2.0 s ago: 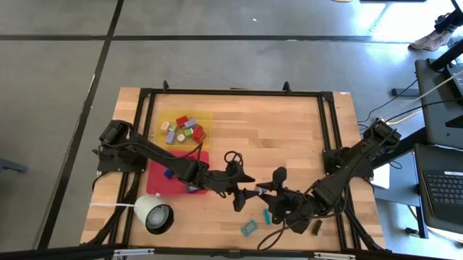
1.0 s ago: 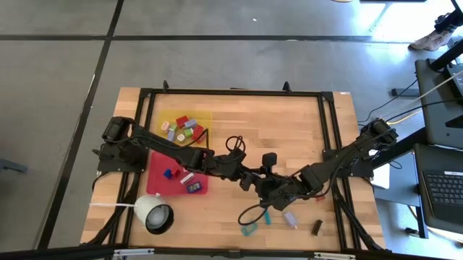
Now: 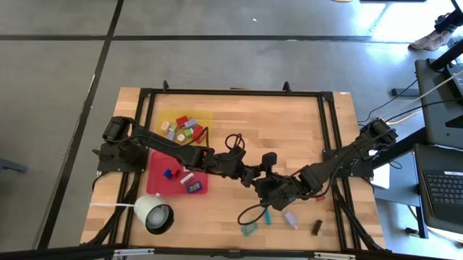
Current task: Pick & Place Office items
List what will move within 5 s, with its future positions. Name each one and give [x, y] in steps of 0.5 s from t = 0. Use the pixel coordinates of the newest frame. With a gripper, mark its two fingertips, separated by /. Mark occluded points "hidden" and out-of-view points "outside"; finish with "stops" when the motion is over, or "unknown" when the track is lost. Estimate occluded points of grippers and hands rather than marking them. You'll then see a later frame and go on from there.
lavender correction tape: [290, 220] [290, 220] [290, 220] [290, 220] [290, 220] [290, 220] [288, 218] [280, 211] [272, 203] [255, 205] [248, 203]
robot's left gripper: [257, 171]/[260, 174] [248, 160]/[252, 163] [197, 120]/[203, 124] [183, 132]/[189, 135] [183, 135]/[190, 138] [183, 136]/[192, 142] [194, 130]/[202, 135] [213, 147]/[220, 155] [220, 160]/[226, 168] [235, 182]/[237, 192] [244, 197]/[243, 207]
robot's right gripper: [249, 179]/[250, 168] [267, 180]/[269, 163] [281, 188]/[284, 172] [292, 195]/[296, 180] [301, 201]/[307, 186] [292, 213]/[301, 201] [288, 221]/[297, 211] [288, 220]/[296, 212] [283, 212]/[286, 207] [253, 205]/[255, 200] [243, 201]/[244, 195]

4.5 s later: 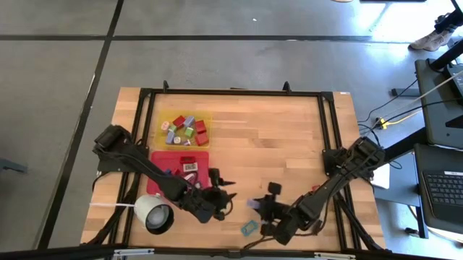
lavender correction tape: [255, 205] [248, 203] [242, 202] [240, 202] [241, 199] [222, 160] hidden hidden hidden hidden hidden
robot's left gripper: [235, 182]/[237, 192] [244, 197]/[243, 207] [244, 199]/[243, 210] [241, 198]/[241, 205] [242, 198]/[243, 204] [229, 162]/[231, 168] [192, 127]/[196, 131] [191, 127]/[196, 131] [190, 126]/[197, 131] [207, 126]/[215, 133] [224, 137]/[229, 145]
robot's right gripper: [253, 205]/[255, 200] [243, 201]/[244, 195] [239, 202]/[239, 196] [236, 202]/[236, 196] [236, 204]/[237, 194] [258, 194]/[261, 177] [271, 201]/[274, 187] [276, 206]/[280, 193] [287, 206]/[295, 196] [312, 200]/[323, 195] [316, 201]/[327, 196]

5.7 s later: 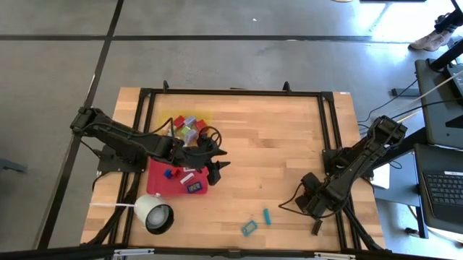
red rectangular stamp: hidden [287, 173] hidden hidden hidden hidden hidden [255, 173] stops
robot's left gripper: [227, 153]/[230, 162] [226, 158]/[229, 168] [225, 156]/[229, 165] [226, 156]/[229, 165] [226, 156]/[229, 166] [225, 157]/[228, 167] [225, 157]/[228, 167] [231, 163]/[236, 170] [242, 164]/[247, 170] [251, 166]/[256, 171] [252, 167]/[255, 169]
robot's right gripper: [310, 196]/[313, 193] [311, 196]/[313, 194] [291, 188]/[299, 180] [285, 178]/[292, 166] [284, 177]/[290, 165] [284, 175]/[288, 168] [280, 172]/[283, 167] [258, 171]/[260, 164] [251, 177]/[252, 170] stops

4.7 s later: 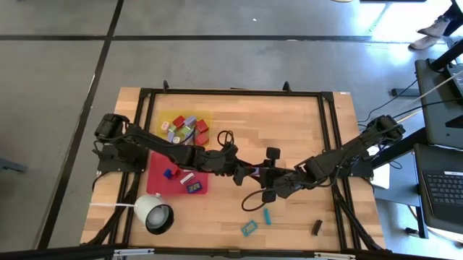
red rectangular stamp: [254, 172] [254, 171] [253, 172] [252, 171] [229, 180] hidden hidden hidden hidden hidden hidden
robot's left gripper: [252, 165]/[256, 170] [252, 167]/[254, 170] [252, 168]/[254, 170] [252, 167]/[253, 169] [233, 175]/[234, 178] [197, 171]/[198, 174] [195, 171]/[197, 174] [195, 170]/[198, 175] [195, 169]/[199, 176] [197, 167]/[201, 173] [215, 162]/[219, 168]
robot's right gripper: [251, 175]/[252, 167] [251, 173]/[252, 165] [250, 178]/[252, 163] [261, 177]/[264, 161] [274, 191]/[276, 176] [275, 198]/[278, 183] [273, 205]/[278, 191] [268, 210]/[274, 197] [264, 214]/[273, 205] [265, 216]/[269, 208] [267, 214]/[267, 212]

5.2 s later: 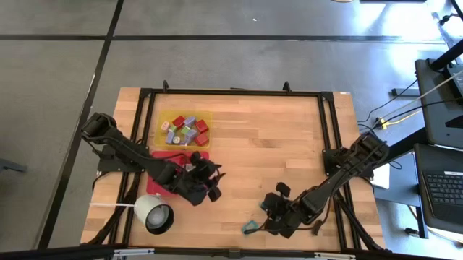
teal rectangular stamp: [263, 207] [251, 197] [242, 194] [239, 202] [238, 207] [238, 205] [231, 191] hidden hidden hidden hidden
robot's left gripper: [222, 166]/[226, 173] [227, 180]/[229, 187] [237, 189]/[239, 197] [246, 200]/[246, 210] [246, 204]/[246, 210] [246, 205]/[246, 209] [241, 191]/[242, 195] [198, 170]/[200, 173] [186, 169]/[188, 172] [185, 170]/[189, 175] [199, 170]/[203, 176]
robot's right gripper: [262, 208]/[263, 205] [246, 194]/[246, 191] [237, 192]/[238, 189] [234, 206]/[234, 203] [234, 208]/[234, 204] [233, 207]/[233, 202] [251, 204]/[251, 187] [282, 213]/[286, 200] [298, 225]/[305, 215] [308, 230]/[316, 222] [313, 229]/[325, 226]

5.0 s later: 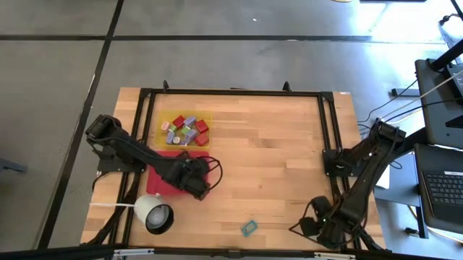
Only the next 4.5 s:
black rectangular stamp: hidden hidden hidden hidden [275, 198] [252, 190] [245, 188] stops
robot's left gripper: [199, 170]/[203, 176] [202, 167]/[206, 174] [203, 166]/[206, 172] [210, 167]/[213, 173] [232, 185]/[232, 193] [239, 184]/[239, 195] [245, 187]/[245, 201] [247, 184]/[247, 195] [247, 189]/[247, 193] [247, 189]/[247, 193]
robot's right gripper: [313, 229]/[325, 226] [313, 228]/[325, 224] [316, 226]/[321, 224] [306, 220]/[309, 218] [271, 191]/[273, 188] [250, 192]/[251, 189] [242, 191]/[242, 188] [239, 190]/[240, 187] [239, 191]/[240, 187] [242, 193]/[243, 183]

